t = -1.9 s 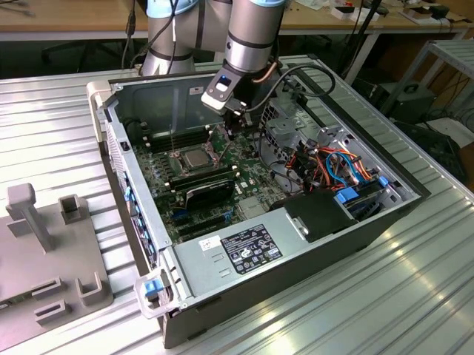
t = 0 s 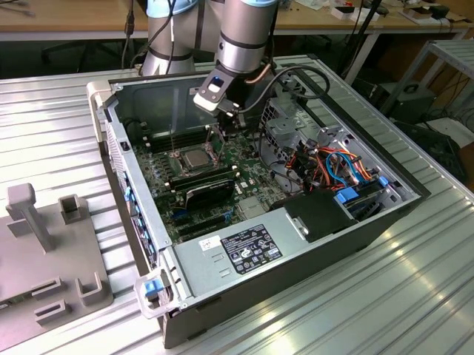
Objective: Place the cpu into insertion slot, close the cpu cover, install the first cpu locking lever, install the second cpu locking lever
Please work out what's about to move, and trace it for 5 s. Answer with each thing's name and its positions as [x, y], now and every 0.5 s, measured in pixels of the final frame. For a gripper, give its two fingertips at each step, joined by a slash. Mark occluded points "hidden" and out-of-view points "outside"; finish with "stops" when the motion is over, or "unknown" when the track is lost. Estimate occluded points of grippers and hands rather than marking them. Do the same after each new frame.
metal CPU socket cover: [215, 143] [214, 143] [211, 145] [200, 154] [196, 158] stops
gripper: [223, 138]/[223, 138] [222, 139]/[221, 139] [220, 139]/[219, 139] [218, 140]/[218, 139] [217, 140]/[217, 139] [216, 140]/[216, 140] [213, 141]/[213, 140] [213, 141]/[213, 140] stops

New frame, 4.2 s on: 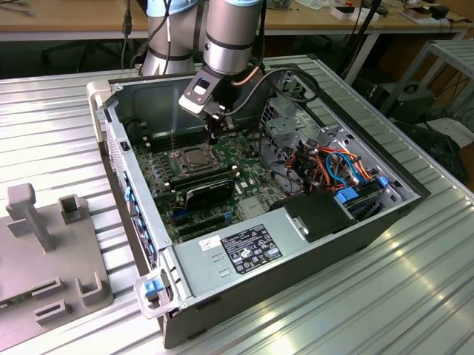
gripper: [213, 141]/[213, 141] [211, 141]/[211, 141] [208, 142]/[208, 142] [201, 144]/[201, 143] [200, 144]/[200, 144] [199, 144]/[199, 144] stops

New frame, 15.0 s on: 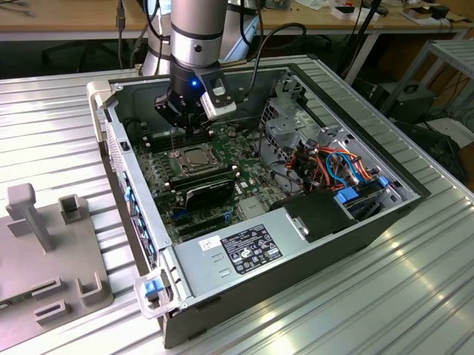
gripper: [190, 138]/[189, 138] [189, 137]/[189, 137] [189, 132]/[189, 132] [189, 131]/[189, 131] [189, 131]/[189, 131] [189, 132]/[189, 132] [188, 132]/[188, 132] [188, 132]/[188, 132] [186, 132]/[186, 132] [182, 133]/[182, 133] [178, 134]/[178, 134]

